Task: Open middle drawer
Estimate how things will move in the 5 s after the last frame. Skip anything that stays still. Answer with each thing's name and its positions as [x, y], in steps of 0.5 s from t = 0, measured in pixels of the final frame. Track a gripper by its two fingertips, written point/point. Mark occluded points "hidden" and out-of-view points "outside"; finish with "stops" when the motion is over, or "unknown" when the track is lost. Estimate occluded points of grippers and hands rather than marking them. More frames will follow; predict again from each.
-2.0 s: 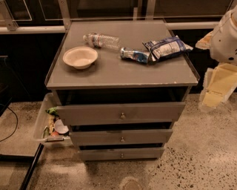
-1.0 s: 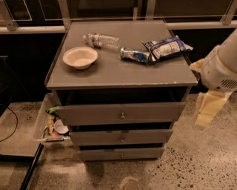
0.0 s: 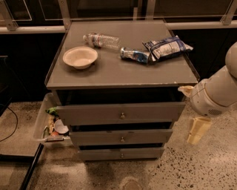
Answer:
robot gripper: [178, 89]/[191, 144] [171, 105]/[181, 157] [163, 119]/[172, 167] [158, 127]/[166, 173] [154, 128]/[162, 172] [150, 129]/[156, 170] [148, 130]/[153, 168] [148, 128]/[153, 166] [148, 125]/[153, 163] [149, 123]/[153, 159] [149, 122]/[151, 155]

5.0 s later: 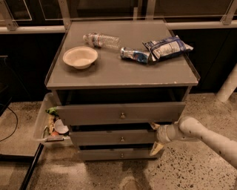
gray drawer with metal knob: [121, 128] [121, 128] [121, 129] [121, 129] [121, 130] [121, 131] [121, 131] [121, 132] [121, 133] [121, 135] [121, 137]
robot gripper: [149, 122]/[151, 155] [146, 122]/[148, 154] [144, 123]/[145, 152] [142, 125]/[143, 148] [140, 127]/[141, 144] [140, 130]/[140, 141] [140, 131]/[140, 142] [140, 131]/[141, 143] [139, 132]/[141, 148] [140, 136]/[141, 149] [140, 138]/[141, 150]

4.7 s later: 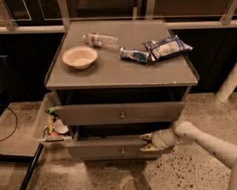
gray drawer with metal knob: [121, 136] [121, 137] [121, 138] [121, 138] [121, 138] [121, 142] [121, 147] [121, 147] [121, 148] [121, 149] [121, 150]
robot gripper: [140, 137]/[140, 149] [141, 139]/[141, 151] [141, 139]/[141, 151] [141, 139]/[142, 152] [140, 138]/[144, 158] [144, 144]/[145, 163] [146, 152]/[147, 165] [146, 151]/[148, 164] [146, 153]/[148, 168] [146, 155]/[148, 171] [146, 156]/[148, 171]

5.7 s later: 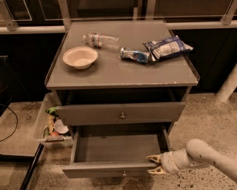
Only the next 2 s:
robot gripper: [147, 158]/[148, 171] [147, 158]/[149, 175] [146, 156]/[156, 186] [145, 145]/[162, 185] [146, 137]/[163, 179]

